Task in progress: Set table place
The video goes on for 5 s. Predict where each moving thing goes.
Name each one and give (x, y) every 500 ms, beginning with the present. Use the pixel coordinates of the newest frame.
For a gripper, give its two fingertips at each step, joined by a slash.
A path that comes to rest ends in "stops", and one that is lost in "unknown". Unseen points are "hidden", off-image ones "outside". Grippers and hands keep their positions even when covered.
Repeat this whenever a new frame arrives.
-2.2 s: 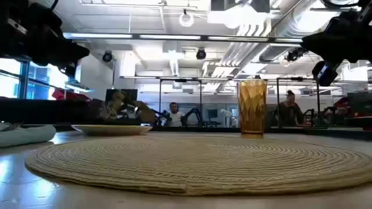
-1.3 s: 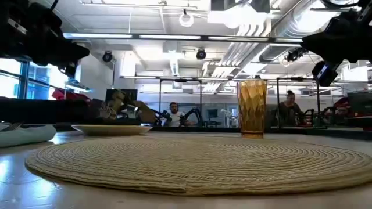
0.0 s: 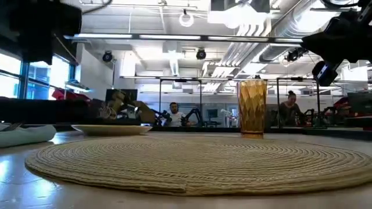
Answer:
metal fork: (8, 128) (8, 128) (15, 121) (44, 97) (133, 37) (210, 36) (224, 29) (228, 28) (271, 55) (324, 89) (361, 118)
left gripper: (50, 62)/(46, 63) (0, 93)/(0, 93) (0, 111)/(0, 112) (29, 98)/(28, 101) (140, 35)/(136, 41) (212, 28)/(212, 35) (223, 21)/(222, 26) (225, 18)/(225, 23) (223, 20)/(220, 27) (220, 23)/(214, 32) (219, 25)/(210, 36)
right gripper: (302, 39)/(301, 45) (302, 39)/(301, 45) (302, 39)/(301, 45) (301, 38)/(299, 44) (296, 32)/(294, 37) (282, 10)/(282, 16) (237, 22)/(239, 33) (223, 32)/(226, 40) outside outside outside

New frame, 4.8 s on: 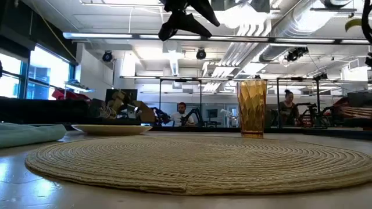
metal fork: (360, 113) (363, 131) (364, 139) (363, 140) (362, 140) (364, 145) (366, 150) hidden hidden hidden hidden
left gripper: (219, 25)/(210, 36) (219, 25)/(210, 36) (219, 24)/(211, 36) (219, 24)/(211, 35) (219, 24)/(211, 35) (219, 24)/(211, 35) (219, 24)/(211, 35) (219, 24)/(211, 35) (219, 23)/(212, 35) (219, 24)/(211, 36) (200, 38)/(192, 49)
right gripper: outside outside outside outside (371, 138)/(371, 142) (371, 141)/(371, 145) (371, 144)/(371, 147) (371, 139)/(371, 143) (371, 134)/(371, 137) (368, 128)/(369, 131) (326, 66)/(333, 79)

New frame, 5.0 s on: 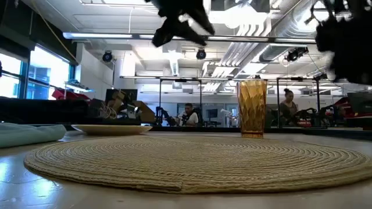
teal cloth napkin: (29, 135) (29, 135) (29, 135) (33, 114) (40, 80) (156, 46) (169, 90) (169, 89) (168, 87) (191, 83) (190, 61)
left gripper: (213, 33)/(205, 45) (70, 92)/(63, 92) (22, 112)/(18, 113) (18, 91)/(14, 91) (42, 42)/(37, 42) (169, 0)/(165, 0) (179, 44)/(176, 45) (177, 44)/(174, 45) (171, 42)/(167, 43) (133, 34)/(129, 36) outside
right gripper: (330, 67)/(337, 80) (287, 59)/(291, 73) (287, 59)/(291, 72) (287, 58)/(290, 70) (286, 56)/(289, 68) (263, 44)/(264, 56) (263, 30)/(263, 45) (219, 29)/(222, 47) (211, 40)/(214, 46) (209, 11)/(213, 15) outside

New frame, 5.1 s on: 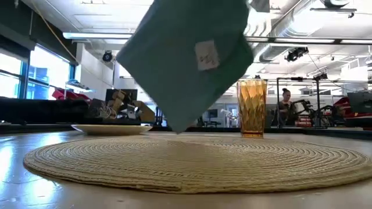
teal cloth napkin: (189, 55) (219, 83) (249, 111) (274, 131) (282, 133) (282, 130) (283, 122) (266, 97) (265, 87) (268, 86) (264, 84)
right gripper: outside outside outside (314, 64)/(330, 54) (312, 103)/(324, 100) (291, 103)/(296, 102) (281, 81)/(286, 80) (256, 23)/(262, 22) outside outside outside

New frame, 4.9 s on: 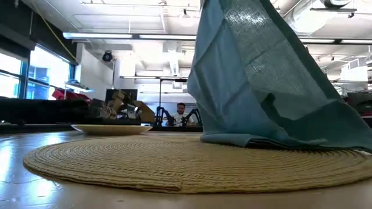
teal cloth napkin: (265, 85) (259, 81) (166, 30) (180, 39) (181, 42) (195, 59) (186, 95) (185, 110) (183, 126) (181, 132) (178, 136)
left gripper: outside outside outside outside outside outside outside outside (108, 72)/(104, 72) (100, 69)/(95, 69) (90, 66)/(84, 65)
right gripper: outside outside outside (221, 2)/(224, 3) outside outside outside outside (238, 66)/(243, 67) (269, 50)/(278, 53) (307, 30)/(322, 35)

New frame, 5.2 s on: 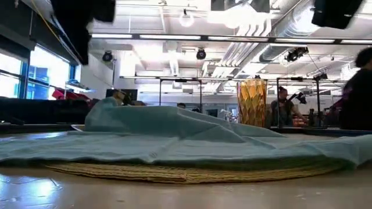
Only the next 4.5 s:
teal cloth napkin: (177, 138) (177, 138) (177, 139) (154, 113) (195, 109) (186, 125) (185, 126) (180, 119) (177, 94) (184, 127)
round woven placemat: (195, 158) (195, 158) (196, 158) (167, 160) (167, 160) (167, 160) (167, 160) (169, 162) (176, 167) (176, 167)
left gripper: (87, 64)/(80, 64) (0, 81)/(0, 81) (0, 139)/(0, 139) (78, 3)/(73, 3) (81, 69)/(76, 69) (80, 68)/(74, 68) (82, 68)/(76, 68) (73, 57)/(67, 57) (14, 28)/(10, 27) outside
right gripper: (323, 22)/(340, 28) (371, 64)/(371, 64) (371, 64)/(371, 64) outside (371, 102)/(371, 105) (341, 110)/(355, 117) (348, 131)/(354, 135) (294, 97)/(299, 102) (369, 44)/(371, 46) (371, 142)/(371, 145)

